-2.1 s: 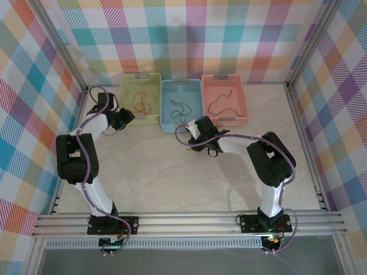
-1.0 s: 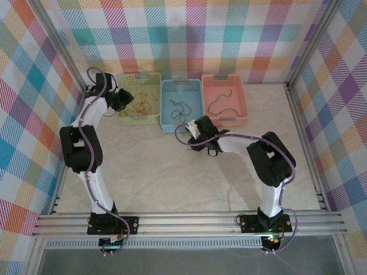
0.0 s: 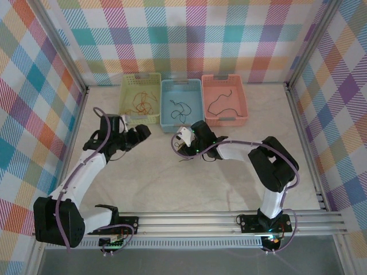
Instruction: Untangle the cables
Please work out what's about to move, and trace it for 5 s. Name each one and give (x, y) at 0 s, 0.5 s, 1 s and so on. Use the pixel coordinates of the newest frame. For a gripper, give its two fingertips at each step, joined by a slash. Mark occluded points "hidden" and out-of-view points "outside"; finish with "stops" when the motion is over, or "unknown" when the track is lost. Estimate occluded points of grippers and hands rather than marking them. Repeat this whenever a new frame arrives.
thin black cable: (185, 154) (185, 157) (185, 161) (185, 162) (184, 162) (184, 161) (183, 160) (181, 156) (182, 153) (186, 154) (186, 154)
black cable: (186, 155) (186, 157) (187, 159) (187, 160) (187, 160) (186, 160) (186, 158) (187, 154) (190, 149) (193, 147) (193, 148)
robot's left gripper: (138, 140)/(149, 132) (157, 151)/(167, 146) (172, 161)/(181, 159) (173, 161)/(180, 159) (172, 162)/(180, 160) (175, 162)/(182, 158) (178, 164)/(181, 163) (173, 159)/(173, 159) (169, 154)/(169, 154) (158, 162)/(169, 159) (170, 150)/(179, 146)
robot's right gripper: (179, 151)/(182, 146) (180, 145)/(184, 139) (188, 147)/(192, 143) (185, 153)/(189, 149) (187, 154)/(188, 152) (187, 153)/(187, 153) (186, 152)/(187, 152) (192, 148)/(193, 148) (193, 143)/(194, 143) (198, 140)/(198, 140) (197, 141)/(198, 141)

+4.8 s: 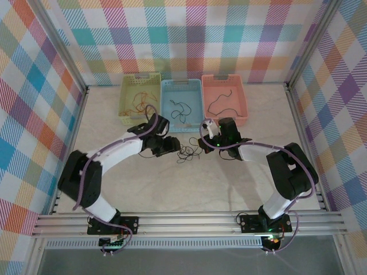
thin black cable: (186, 154) (186, 154) (186, 155) (186, 155) (183, 153) (164, 148) (124, 155) (141, 148) (153, 147) (161, 162) (165, 142)
robot's left gripper: (168, 152)/(177, 148) (172, 149)/(180, 146) (178, 150)/(183, 149) (180, 150)/(180, 150) (165, 147)/(165, 147) (132, 139)/(132, 139) (111, 133)/(111, 133) (124, 129)/(124, 129) (140, 128)/(140, 128) (152, 149)/(153, 149) (157, 115)/(157, 115)
robot's right gripper: (197, 141)/(198, 141) (197, 142)/(197, 142) (196, 142)/(197, 142) (197, 142)/(197, 142) (199, 140)/(199, 140) (204, 140)/(205, 139) (208, 139)/(208, 139) (208, 139)/(208, 139) (206, 138)/(206, 138) (204, 135)/(204, 135) (204, 135)/(205, 135)

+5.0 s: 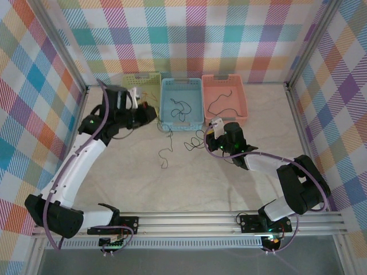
thin black cable: (165, 142) (172, 86) (173, 93) (173, 107) stops
black cable: (195, 141) (195, 141) (196, 142) (194, 142) (190, 144) (187, 146) (185, 144) (174, 138) (171, 135) (175, 134) (177, 133)
robot's left gripper: (157, 114)/(157, 114) (160, 59)/(160, 59) (169, 88)/(177, 83) (161, 102)/(173, 96) (166, 145)/(176, 141) (177, 156)/(183, 154) (177, 155)/(177, 155) (158, 140)/(158, 140) (158, 132)/(158, 132) (165, 133)/(166, 133) (171, 138)/(171, 138)
robot's right gripper: (204, 135)/(205, 135) (205, 135)/(205, 135) (205, 136)/(205, 136) (204, 136)/(204, 136) (197, 137)/(198, 137) (194, 138)/(195, 138) (196, 137)/(196, 137) (189, 132)/(189, 132) (191, 137)/(198, 133) (189, 148)/(192, 138) (180, 146)/(181, 137)

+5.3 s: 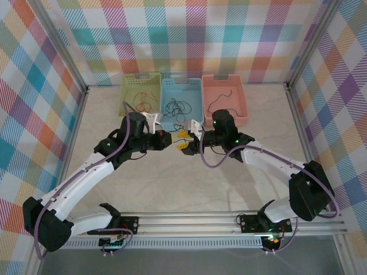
black cable: (176, 131) (178, 127) (169, 116) (173, 114) (177, 124) (172, 124) (166, 123) (160, 122) (154, 118) (149, 113) (136, 75)
robot's left gripper: (172, 138)/(172, 138) (172, 131)/(172, 131) (160, 112)/(161, 112) (158, 111)/(159, 111) (166, 128)/(166, 128) (168, 128)/(168, 128) (163, 120)/(163, 120) (153, 118)/(154, 118) (143, 112)/(143, 112) (137, 108)/(137, 108) (130, 78)/(131, 78)
robot's right gripper: (177, 147)/(178, 137) (174, 147)/(175, 142) (180, 156)/(180, 153) (181, 156)/(182, 151) (174, 144)/(175, 135) (168, 146)/(168, 141) (177, 158)/(177, 156) (178, 157)/(178, 156) (176, 155)/(176, 154) (173, 149)/(173, 148) (181, 155)/(187, 142)

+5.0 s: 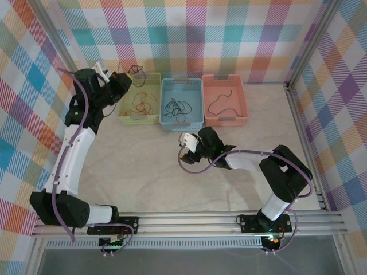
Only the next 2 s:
black cable: (136, 75) (166, 82) (183, 103) (184, 107) (184, 107)
robot's left gripper: (131, 77)/(131, 77) (159, 74)/(159, 74) (175, 104)/(190, 98) (121, 122)/(142, 119) (113, 140)/(133, 138)
robot's right gripper: (181, 154)/(187, 142) (187, 148)/(194, 137) (187, 148)/(194, 136) (215, 129)/(229, 123) (246, 136)/(263, 136)

